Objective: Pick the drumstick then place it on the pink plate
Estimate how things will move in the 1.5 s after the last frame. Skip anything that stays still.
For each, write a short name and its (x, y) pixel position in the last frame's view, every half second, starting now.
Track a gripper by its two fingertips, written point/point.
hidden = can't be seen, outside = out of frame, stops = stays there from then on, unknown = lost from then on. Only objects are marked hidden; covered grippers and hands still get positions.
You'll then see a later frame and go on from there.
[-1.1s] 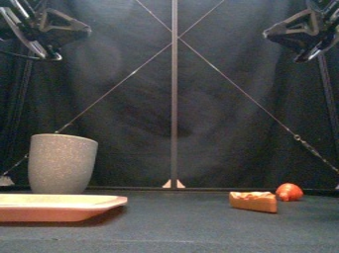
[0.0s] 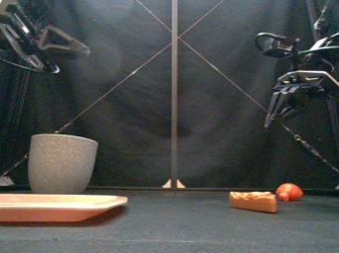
right gripper: (265, 126)/(266, 127) (255, 147)/(269, 154) (278, 172)/(302, 176) (272, 191)/(300, 196)

